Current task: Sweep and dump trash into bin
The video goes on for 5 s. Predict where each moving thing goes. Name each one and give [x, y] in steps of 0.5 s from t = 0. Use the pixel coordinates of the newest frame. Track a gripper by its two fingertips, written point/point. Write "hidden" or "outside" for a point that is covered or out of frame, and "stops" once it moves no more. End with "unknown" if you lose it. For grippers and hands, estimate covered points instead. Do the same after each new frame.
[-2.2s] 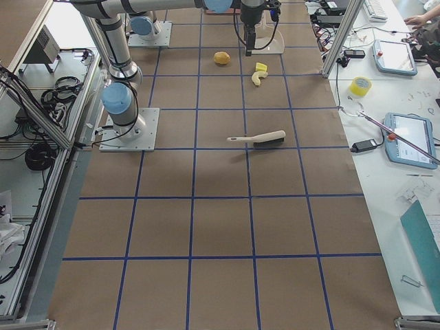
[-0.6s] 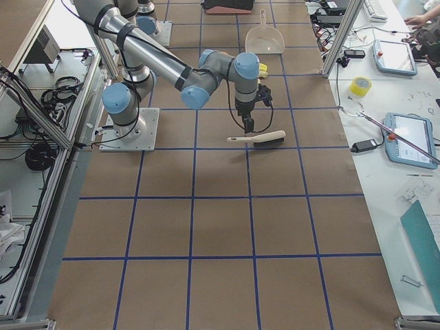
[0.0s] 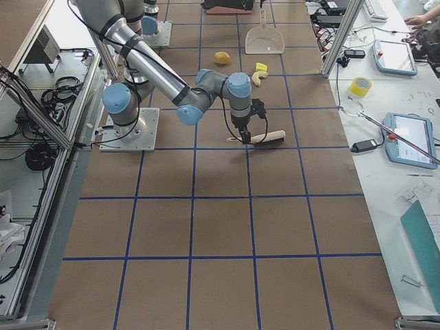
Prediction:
beige hand brush with black bristles: [261, 139] [261, 139] [261, 139] [261, 139] [263, 135] [265, 123] [265, 94] [263, 87] [260, 84] [258, 82] [255, 79]
robot's left gripper: [260, 10]/[246, 12] [265, 19]/[252, 20] [266, 20]/[255, 21] [264, 21]/[259, 22] stops
robot's right gripper: [238, 128]/[245, 143] [237, 134]/[244, 148] [238, 136]/[244, 148] [238, 138]/[242, 147] [240, 140]/[242, 144] [244, 124]/[245, 128] [244, 89]/[244, 93] [242, 78]/[242, 82] [241, 77]/[241, 81] [239, 76]/[238, 80] [237, 74]/[237, 78]

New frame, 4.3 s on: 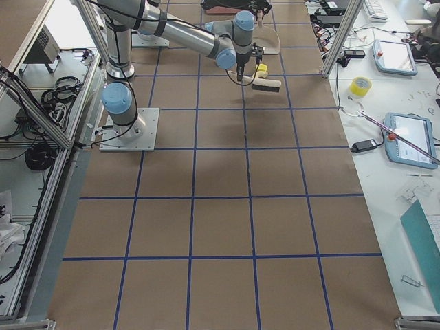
beige hand brush with black bristles: [258, 82] [256, 80] [254, 77] [255, 70] [256, 63] [258, 57] [260, 52] [258, 47] [255, 42] [250, 41] [242, 48]
beige dustpan: [261, 38] [261, 38] [261, 38] [261, 38] [261, 38] [261, 38] [261, 38] [261, 38] [261, 38] [258, 38] [249, 40]
yellow sponge piece: [261, 67] [262, 67] [262, 66] [268, 61] [273, 56] [277, 52] [279, 47] [279, 43] [276, 41] [272, 40] [263, 41]
pale curved peel scrap: [258, 77] [259, 75] [259, 74] hidden hidden hidden hidden hidden hidden [263, 44] [253, 45]
robot's right gripper: [240, 77]/[239, 80] [238, 75]/[237, 78] [236, 73]/[235, 76] [236, 66]/[235, 70] [239, 57]/[238, 61] [240, 51]/[239, 55] [242, 47]/[242, 50] [243, 40]/[242, 44] [237, 33]/[235, 36] [233, 32]/[232, 35] [230, 35]/[229, 39]

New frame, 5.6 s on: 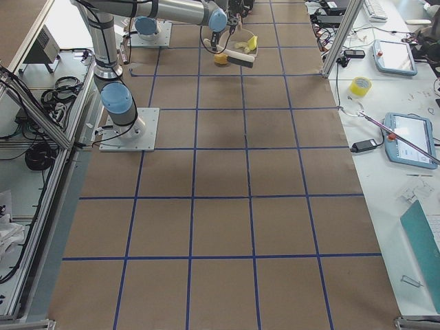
beige hand brush with black bristles: [234, 55] [227, 56] [221, 56] [217, 56] [219, 52] [218, 47] [216, 41] [220, 44] [224, 49] [236, 65] [253, 90]
beige dustpan: [239, 41] [234, 41] [230, 41] [226, 41] [226, 41] [227, 40] [227, 40] [229, 38] [231, 35] hidden hidden
yellow sponge piece: [252, 43] [248, 43] [243, 43] [240, 43] [240, 43] [240, 42] [241, 42] [242, 40] [244, 37] hidden hidden
pale curved peel scrap: [242, 46] [238, 46] [233, 46] [230, 45] [230, 45] [231, 44] [232, 43] [235, 42] [238, 40] hidden hidden
orange bread-like lump: [221, 58] [222, 58] [222, 57] [223, 55] [225, 52] hidden hidden hidden [230, 39] hidden hidden
robot's left gripper: [241, 24]/[236, 24] [233, 22]/[228, 23] [230, 22]/[225, 22] [230, 22]/[225, 22] [231, 22]/[226, 22] [231, 22]/[226, 22] [231, 21]/[226, 21] [234, 21]/[229, 21] [234, 20]/[229, 21] [237, 12]/[232, 13] outside
robot's right gripper: [215, 47]/[213, 51] [202, 48]/[201, 52] [198, 45]/[196, 48] [199, 49]/[198, 52] [202, 43]/[201, 47] [201, 34]/[200, 38] [198, 32]/[196, 35] [198, 34]/[197, 38] [205, 42]/[204, 45] [216, 49]/[215, 52] [235, 74]/[235, 78]

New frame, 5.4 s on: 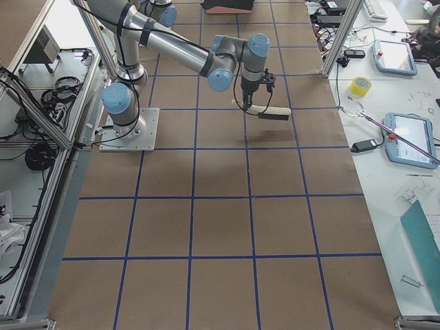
beige hand brush with black bristles: [267, 111] [268, 125] [268, 134] [267, 135] [266, 136] [265, 137] [262, 137] stops
beige dustpan: hidden hidden hidden hidden hidden hidden hidden [266, 6] [266, 22] [265, 33] [264, 37]
robot's left gripper: outside outside outside outside outside outside outside outside [266, 8]/[261, 9] [265, 22]/[260, 22] [264, 21]/[259, 21]
robot's right gripper: [245, 106]/[245, 110] [248, 126]/[248, 130] [245, 130]/[245, 134] [244, 131]/[245, 135] [244, 133]/[244, 137] [243, 133]/[244, 138] [243, 131]/[244, 139] [243, 131]/[244, 140] [241, 131]/[242, 141] [239, 130]/[240, 140] [246, 126]/[247, 138]

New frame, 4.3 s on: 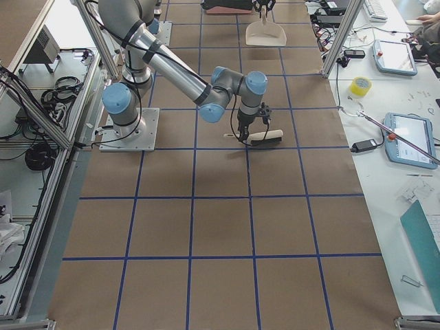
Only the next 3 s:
robot's left gripper: [266, 19]/[261, 19] [264, 21]/[260, 22] [264, 21]/[259, 22] [268, 19]/[257, 20] [265, 7]/[254, 10] outside outside
robot's right gripper: [240, 131]/[241, 141] [242, 128]/[243, 139] [252, 110]/[254, 125] [255, 70]/[259, 86] [247, 40]/[250, 54] [241, 40]/[243, 53] [238, 40]/[240, 53]

